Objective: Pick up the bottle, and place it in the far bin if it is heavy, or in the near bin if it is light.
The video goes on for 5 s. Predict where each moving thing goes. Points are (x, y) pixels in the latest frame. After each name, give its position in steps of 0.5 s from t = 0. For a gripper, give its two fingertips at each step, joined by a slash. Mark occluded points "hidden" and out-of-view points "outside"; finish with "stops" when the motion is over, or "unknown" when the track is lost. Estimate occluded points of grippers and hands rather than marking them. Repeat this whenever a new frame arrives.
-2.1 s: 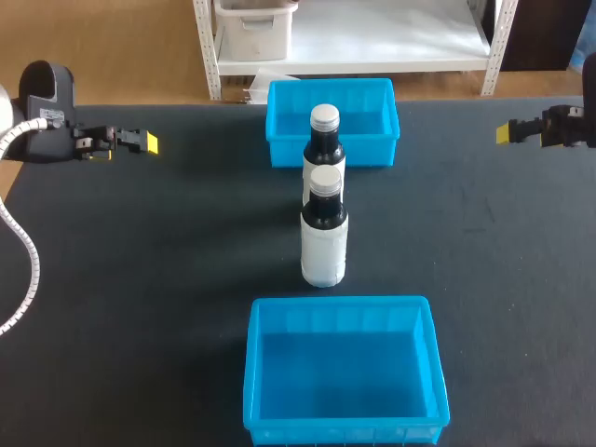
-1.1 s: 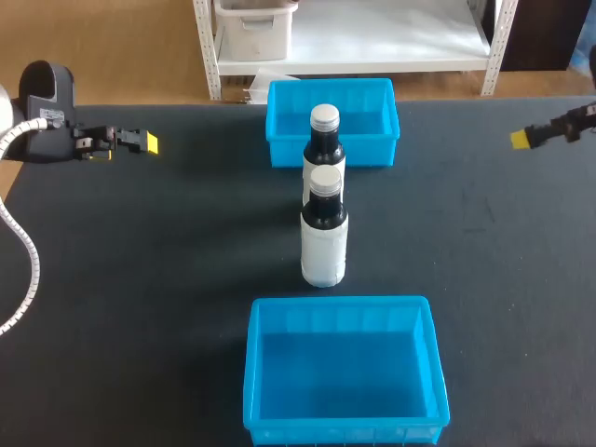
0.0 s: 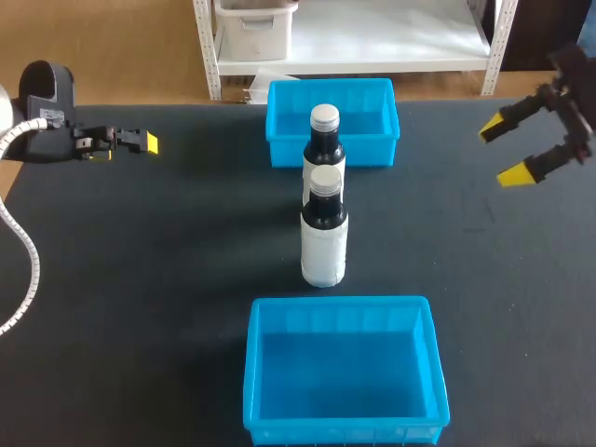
dark bottle with white label and cap: (324, 229) (324, 229) (324, 229) (324, 229) (324, 229) (324, 229) (324, 229) (326, 227) (336, 207) (362, 181) (392, 174)
robot's right gripper: (498, 180)/(481, 140) (439, 200)/(428, 162) (387, 215)/(383, 174) (352, 220)/(349, 179) (331, 225)/(330, 183) (316, 228)/(315, 186) (314, 220)/(314, 191) (315, 214)/(315, 194) (320, 190)/(320, 170) (353, 154)/(354, 133) (391, 145)/(391, 123)

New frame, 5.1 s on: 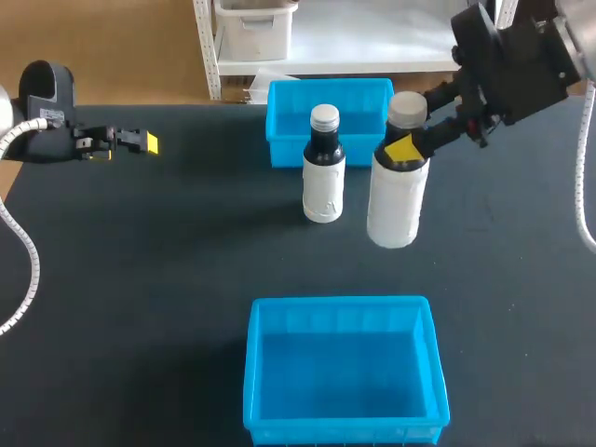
dark bottle with white label and cap: (399, 172) (359, 221) (329, 262) (310, 293) (302, 316) (300, 326) (300, 334) (301, 339) stops
robot's right gripper: (390, 150)/(390, 128) (346, 203)/(343, 177) (315, 244)/(312, 216) (295, 277)/(288, 250) (293, 302)/(283, 275) (290, 316)/(280, 289) (288, 317)/(277, 291) (301, 332)/(277, 278) (343, 304)/(325, 256) (391, 216)/(388, 174) (379, 167)/(380, 129)

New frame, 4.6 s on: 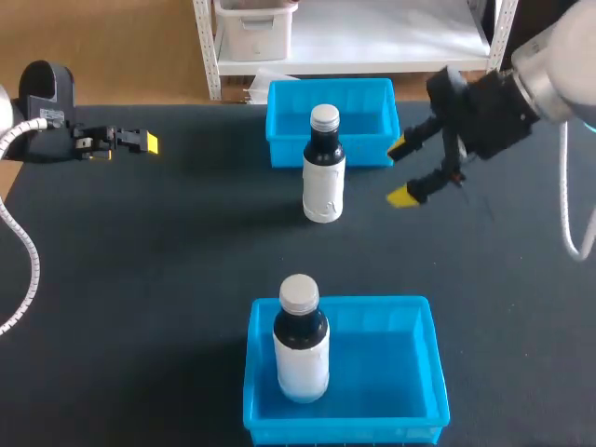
dark bottle with white label and cap: (324, 166) (324, 166) (324, 166) (324, 166) (324, 166) (323, 167) (328, 160) (341, 145) (368, 138) (402, 136) (436, 134)
robot's right gripper: (392, 201)/(391, 160) (373, 160)/(375, 124) (343, 151)/(344, 119) (323, 155)/(323, 123) (321, 153)/(321, 129) (319, 149)/(319, 134) (324, 140)/(324, 125) (336, 125)/(336, 109) (358, 108)/(359, 92) (392, 110)/(394, 93) (434, 112)/(438, 95)

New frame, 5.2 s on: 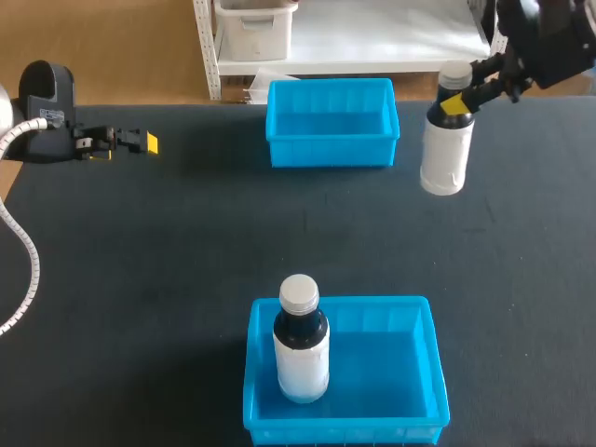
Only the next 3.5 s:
dark bottle with white label and cap: (448, 131) (452, 101) (423, 62) (367, 49) (322, 59) (304, 76) (303, 90) (301, 94)
robot's right gripper: (445, 108)/(450, 92) (453, 76)/(459, 60) (422, 32)/(427, 17) (363, 23)/(368, 9) (316, 37)/(320, 23) (297, 56)/(302, 42) (296, 69)/(301, 55) (293, 76)/(299, 63)

